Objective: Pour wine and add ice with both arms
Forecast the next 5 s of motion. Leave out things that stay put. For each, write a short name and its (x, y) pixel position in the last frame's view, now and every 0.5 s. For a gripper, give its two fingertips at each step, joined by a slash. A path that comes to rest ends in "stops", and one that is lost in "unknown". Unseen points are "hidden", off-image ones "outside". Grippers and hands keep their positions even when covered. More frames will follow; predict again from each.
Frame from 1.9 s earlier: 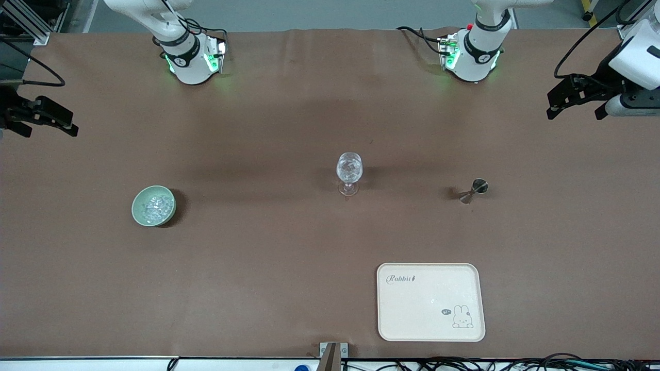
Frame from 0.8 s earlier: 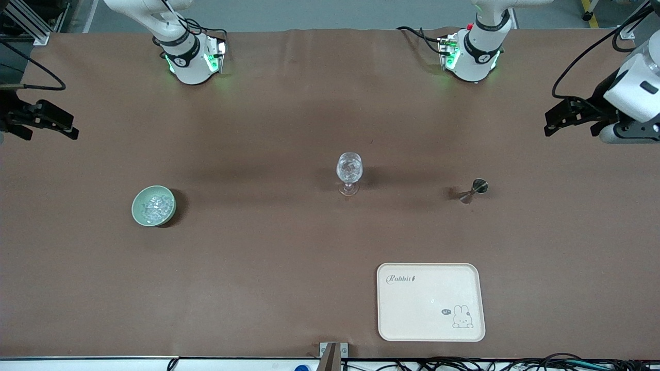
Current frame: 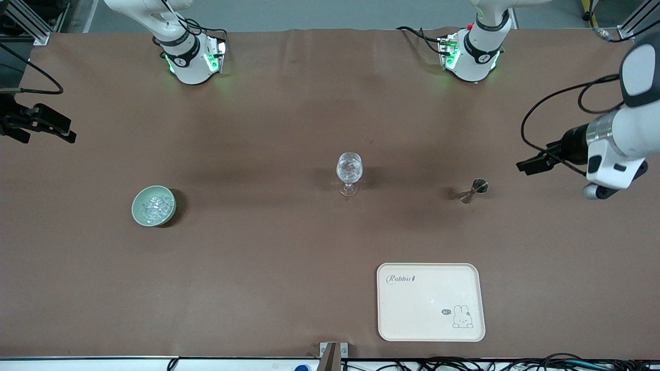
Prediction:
metal jigger: (474, 191) (474, 191) (474, 191) (474, 191) (474, 191) (474, 191) (474, 191) (474, 191) (474, 191) (471, 193) (461, 194)
clear ice cube: (159, 206) (159, 206) (159, 206) (159, 206) (159, 206) (159, 206) (159, 206) (159, 206) (159, 206) (156, 206) (145, 206)
robot's left gripper: (520, 166)/(548, 149) (516, 190)/(529, 167) (509, 201)/(515, 177) (496, 207)/(499, 183) (486, 208)/(489, 185) (478, 205)/(481, 184) (473, 203)/(476, 185) (469, 201)/(472, 185) (468, 197)/(470, 188) (466, 197)/(467, 191) (456, 200)/(457, 194)
robot's right gripper: (30, 139)/(73, 139) (37, 148)/(78, 148) (66, 181)/(102, 180) (89, 202)/(120, 202) (110, 205)/(139, 206) (125, 203)/(149, 203) (137, 206)/(158, 206) (139, 206)/(158, 206) (140, 207)/(157, 208) (145, 208)/(153, 209) (134, 209)/(142, 209)

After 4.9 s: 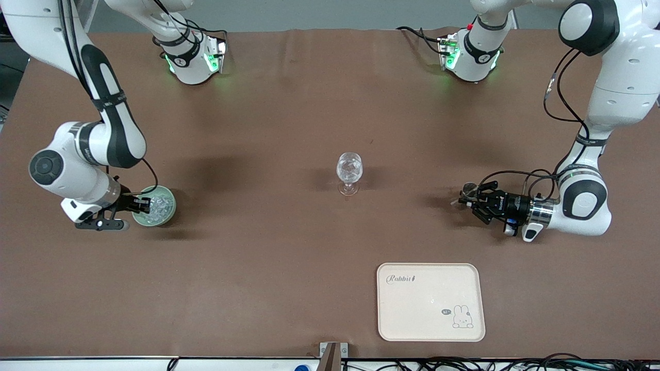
metal jigger: (464, 195) (449, 191) (425, 183) (402, 175) (379, 168) (364, 163) (359, 160) stops
clear ice cube: (150, 207) (129, 199) (109, 178) (90, 156) (71, 136) stops
robot's left gripper: (459, 199)/(460, 194) (444, 197)/(446, 191) (421, 188)/(423, 182) (400, 183)/(402, 176) (380, 174)/(382, 167) (372, 171)/(373, 164) (369, 168)/(370, 161) stops
robot's right gripper: (138, 210)/(146, 210) (117, 201)/(126, 201) (86, 181)/(96, 181) (68, 155)/(79, 155) (58, 137)/(70, 137) stops

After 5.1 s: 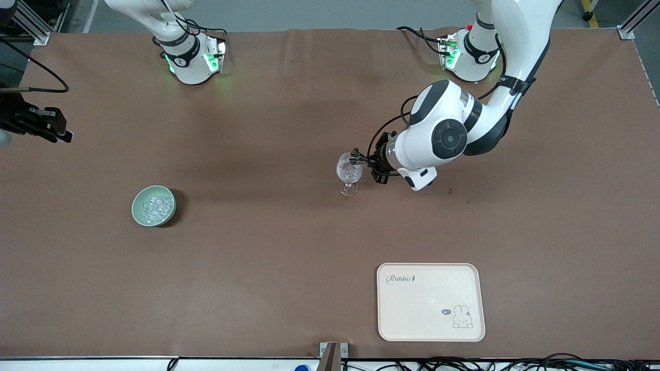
metal jigger: (359, 158) (359, 159) (353, 158) (387, 192) (423, 234) (447, 271) (460, 290) stops
clear ice cube: (71, 137) (72, 138) (74, 139) (96, 147) (189, 161) (303, 155) (362, 152) (364, 156) (361, 161) (353, 167) (350, 170)
robot's left gripper: (370, 165)/(371, 158) (371, 167)/(372, 160) (362, 165)/(363, 159) (389, 199)/(390, 191) (423, 241)/(422, 233) (447, 282)/(445, 275) (458, 295)/(455, 289) (457, 295)/(454, 289) (457, 297)/(453, 290) (463, 304)/(452, 285) (481, 302)/(467, 272)
robot's right gripper: (58, 139)/(69, 138) (59, 140)/(70, 140) (60, 140)/(71, 140) (69, 145)/(80, 145) (173, 168)/(183, 170) (286, 163)/(296, 166) (341, 155)/(350, 157) (345, 160)/(353, 162) (343, 164)/(351, 167) (340, 161)/(357, 166) (328, 158)/(358, 167)

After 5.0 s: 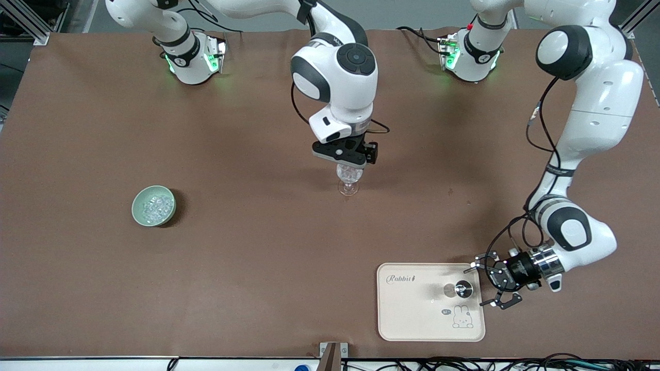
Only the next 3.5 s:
robot's left gripper: (480, 304)/(466, 274) (509, 271)/(505, 240) (519, 245)/(528, 216) (531, 213)/(559, 195) (544, 182)/(585, 172) (564, 136)/(609, 133) (552, 119)/(596, 118) (554, 118)/(599, 119)
robot's right gripper: (330, 158)/(361, 167) (245, 177)/(281, 185) (110, 174)/(150, 180) (46, 151)/(87, 154) (26, 130)/(70, 133) (5, 126)/(52, 127) stops

